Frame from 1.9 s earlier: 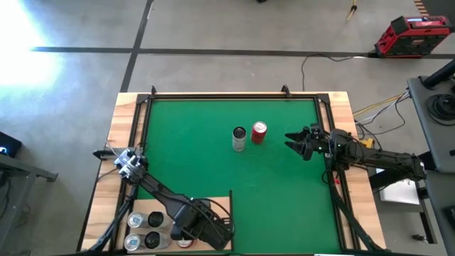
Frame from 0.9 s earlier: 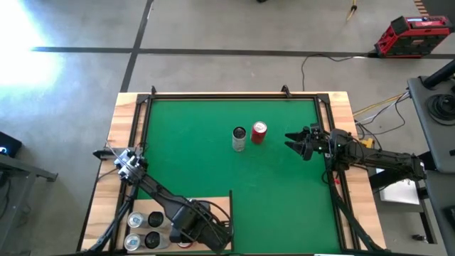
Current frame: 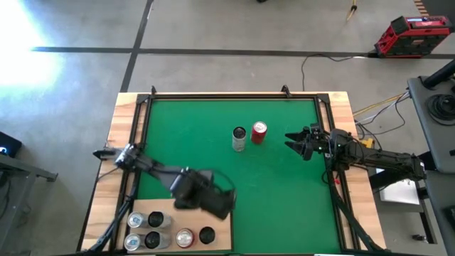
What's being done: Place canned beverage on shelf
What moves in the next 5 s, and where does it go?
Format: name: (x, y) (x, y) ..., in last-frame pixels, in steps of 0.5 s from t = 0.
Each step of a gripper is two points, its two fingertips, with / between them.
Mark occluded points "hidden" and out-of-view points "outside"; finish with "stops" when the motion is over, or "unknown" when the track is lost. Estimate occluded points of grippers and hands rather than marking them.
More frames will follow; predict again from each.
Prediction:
red soda can: (259, 132) (259, 132) (259, 132) (259, 132) (259, 132) (259, 132) (257, 132) (253, 133) (252, 133) (251, 132) (247, 126)
robot's left gripper: (204, 206)/(224, 205) (228, 157)/(244, 164) (241, 127)/(252, 140) (258, 115)/(268, 129) (263, 115)/(271, 128) (265, 116)/(273, 128) (259, 114)/(269, 126) (252, 119)/(263, 130) (248, 122)/(260, 133) (250, 124)/(258, 133) (247, 116)/(256, 125)

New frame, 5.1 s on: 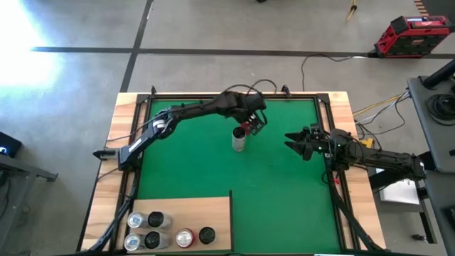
red soda can: (246, 125) (227, 127) (214, 138) (200, 149) hidden hidden (187, 208) (186, 211) stops
robot's left gripper: (245, 115)/(253, 123) (226, 116)/(236, 123) (214, 117)/(224, 124) (196, 137)/(208, 142) (186, 164)/(199, 169) (179, 190)/(191, 197) (181, 202)/(194, 211) (177, 208)/(191, 216) stops

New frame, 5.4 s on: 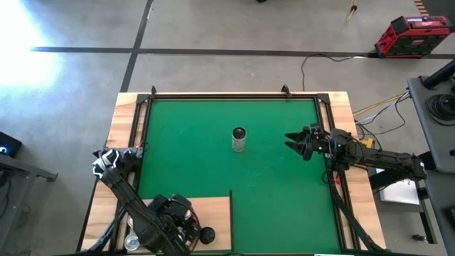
robot's left gripper: (179, 207)/(192, 216) (179, 206)/(192, 217) (179, 207)/(192, 217) (178, 206)/(193, 218) (188, 200)/(202, 215) (216, 159)/(229, 175) (234, 124)/(247, 134) (232, 126)/(246, 135) (229, 131)/(243, 140) (233, 134)/(240, 140) (233, 141)/(237, 149)

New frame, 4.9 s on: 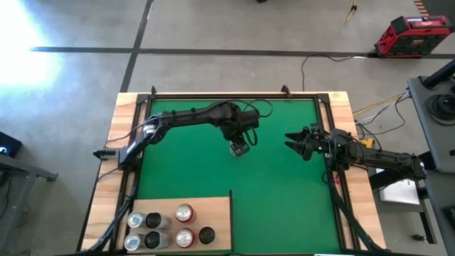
silver can with black top: (237, 144) (241, 150) (243, 152) (243, 151) (243, 151) (243, 151) (243, 151) (242, 151) (232, 153) (227, 166) (210, 181)
robot's left gripper: (232, 139)/(237, 147) (240, 145)/(240, 155) (240, 142)/(240, 155) (236, 135)/(248, 149) (234, 135)/(253, 138) (234, 142)/(253, 145) (233, 147)/(251, 148) (235, 150)/(248, 150) (228, 150)/(239, 152) (222, 163)/(234, 165) (204, 178)/(216, 181)

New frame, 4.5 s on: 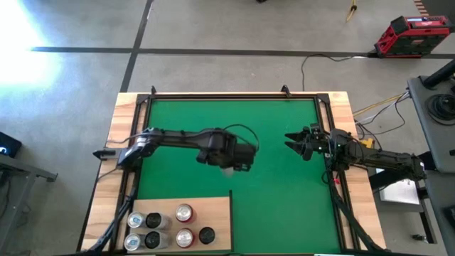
silver can with black top: (227, 166) (210, 181) hidden hidden hidden hidden hidden hidden hidden hidden (209, 213)
robot's left gripper: (222, 163)/(234, 165) (204, 178)/(216, 181) (196, 194)/(209, 199) (201, 204)/(213, 209) (202, 208)/(215, 214) (203, 211)/(216, 217) (202, 211)/(215, 217) (202, 211)/(215, 217) (200, 210)/(216, 218) (204, 197)/(220, 208) (200, 155)/(211, 169)

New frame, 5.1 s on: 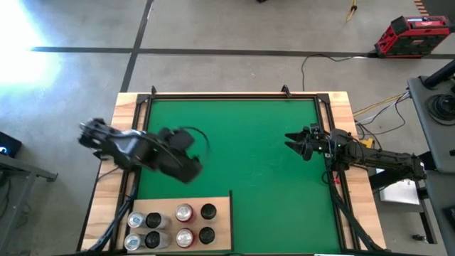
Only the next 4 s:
robot's left gripper: (190, 146)/(201, 158) (180, 125)/(188, 136) (175, 124)/(181, 135) (175, 127)/(180, 140) (175, 132)/(180, 144) (177, 137)/(182, 149) (180, 138)/(183, 150) stops

